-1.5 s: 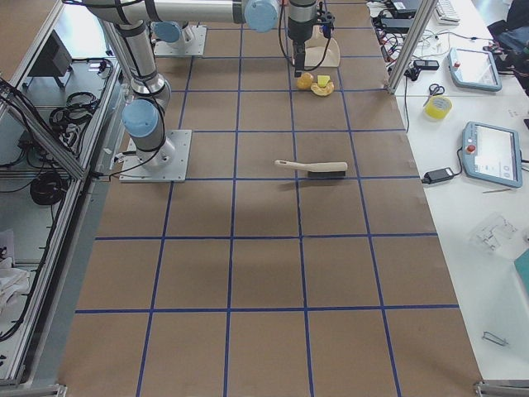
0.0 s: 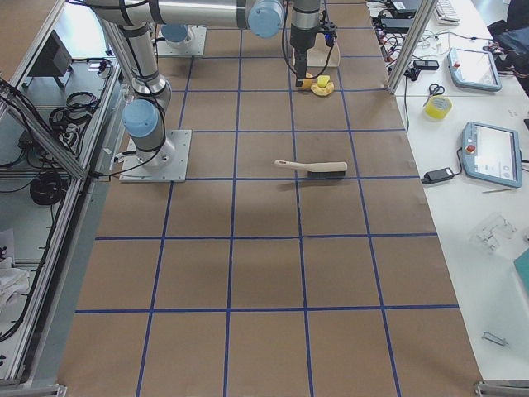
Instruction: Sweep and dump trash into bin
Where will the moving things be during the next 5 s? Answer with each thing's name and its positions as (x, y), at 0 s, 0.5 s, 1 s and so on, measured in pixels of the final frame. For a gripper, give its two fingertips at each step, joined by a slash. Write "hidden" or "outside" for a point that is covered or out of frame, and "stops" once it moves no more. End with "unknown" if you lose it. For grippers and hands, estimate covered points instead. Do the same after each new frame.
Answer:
beige hand brush with black bristles: (316, 169) (316, 169) (316, 169) (316, 169) (316, 169) (316, 169) (316, 166) (318, 152) (320, 138) (313, 117) (307, 97)
robot's left gripper: outside (327, 9)/(311, 14) (324, 26)/(309, 27) (320, 27)/(304, 27) (319, 27)/(304, 26) (320, 27)/(306, 26) (320, 28)/(308, 27) stops
robot's right gripper: (298, 73)/(299, 88) (298, 107)/(299, 124) (293, 139)/(294, 157) (286, 152)/(288, 170) (285, 156)/(286, 173) (284, 159)/(285, 174) (285, 165)/(286, 170) (289, 159)/(289, 164) (287, 122)/(287, 126) (278, 91)/(277, 94) (275, 79)/(274, 82)

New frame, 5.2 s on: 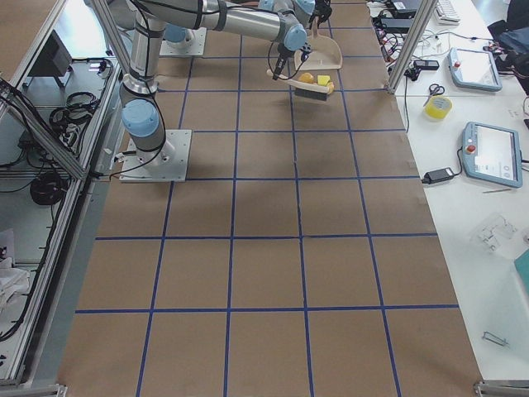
beige hand brush with black bristles: (303, 87) (310, 82) (316, 75) (317, 66) (319, 57) (319, 55) (319, 53) (302, 61) (283, 70) (283, 71) (291, 69)
orange potato-shaped lump: (306, 80) (305, 77) (303, 73) (299, 70) (300, 69) (300, 69) (300, 69) (300, 69) (300, 69) (301, 68) (301, 64)
yellow sponge piece: (323, 80) (326, 75) (329, 69) (332, 62) stops
small croissant: (323, 88) (325, 82) (327, 76) (330, 70) stops
robot's right gripper: (276, 75)/(275, 79) (279, 73)/(278, 77) (286, 68)/(285, 72) (289, 58)/(288, 62) (290, 46)/(289, 50) (291, 38)/(289, 42) (289, 41)/(287, 45) (273, 51)/(271, 54) (255, 57)/(253, 60) (257, 57)/(255, 60) (265, 57)/(263, 60)

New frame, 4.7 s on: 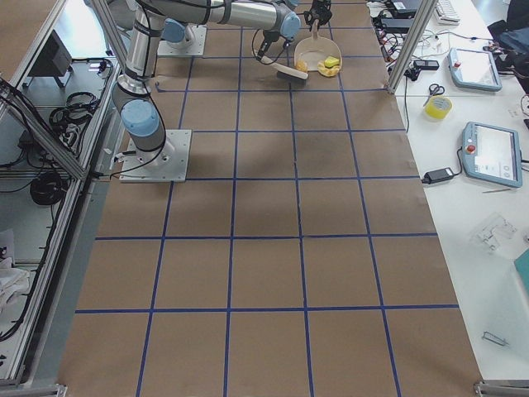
beige hand brush with black bristles: (286, 71) (293, 67) (301, 63) (308, 59) (306, 57) (304, 56) (307, 73) (317, 111) (326, 148) (328, 162) (326, 166)
beige dustpan: (317, 52) (317, 53) (317, 53) (317, 54) (317, 54) (317, 54) (318, 51) (320, 43) (322, 35) hidden hidden
orange potato-shaped lump: (301, 68) (302, 62) (302, 56) (303, 50) (303, 50) (303, 50) (304, 47) (306, 41) (308, 34) hidden hidden
yellow sponge piece: (331, 61) (331, 61) (331, 61) (331, 60) (331, 61) (331, 61) (332, 57) (334, 47) (336, 37) hidden hidden
small croissant: (328, 70) (330, 69) (332, 68) (334, 66) (332, 66) (331, 66) (330, 61) (332, 52) (333, 42) hidden hidden
robot's left gripper: (316, 32)/(311, 32) (317, 33)/(311, 32) (317, 33)/(311, 33) (316, 33)/(311, 33) (316, 34)/(310, 33) (316, 34)/(310, 34) (316, 34)/(310, 34) (318, 34)/(312, 34) (319, 25)/(313, 25) (315, 8)/(309, 8) outside
robot's right gripper: (260, 57)/(258, 60) (269, 56)/(268, 60) (278, 54)/(277, 58) (282, 52)/(281, 56) (280, 50)/(279, 54) (274, 48)/(274, 51) (274, 57)/(274, 61) (280, 95)/(281, 100) (292, 143)/(292, 149) (298, 159)/(298, 165) (296, 161)/(297, 167)

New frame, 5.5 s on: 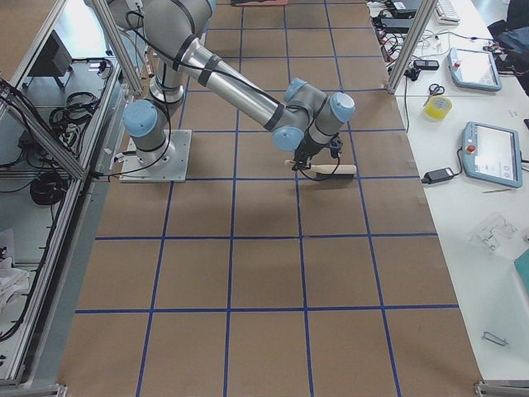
robot's right gripper: (293, 165)/(293, 170) (293, 167)/(293, 173) (295, 163)/(296, 177) (298, 160)/(299, 177) (306, 134)/(308, 153) (304, 99)/(305, 119) (303, 78)/(303, 96) (295, 52)/(294, 66) (293, 51)/(293, 65) (297, 43)/(299, 59) (294, 39)/(297, 55)

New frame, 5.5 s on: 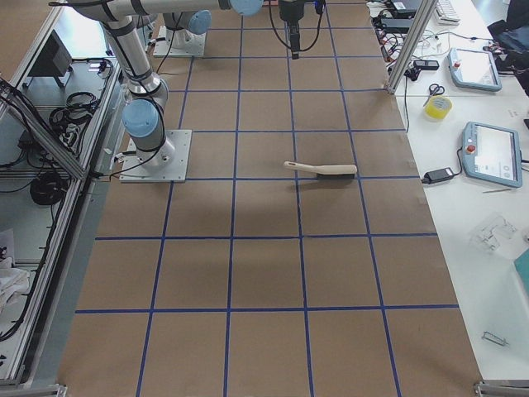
beige dustpan: hidden hidden hidden hidden (317, 35) (316, 40) (316, 45) (316, 50) stops
robot's left gripper: outside outside outside outside (318, 17)/(313, 16) (317, 25)/(312, 24) (319, 28)/(313, 27) (322, 27)/(311, 26) (327, 13)/(314, 14) outside outside

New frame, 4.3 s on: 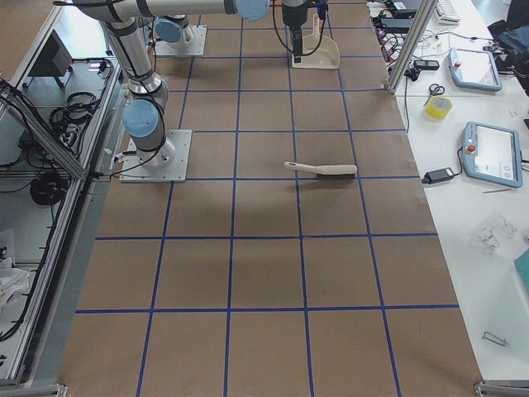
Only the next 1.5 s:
robot's left gripper: (323, 2)/(310, 4) outside outside outside

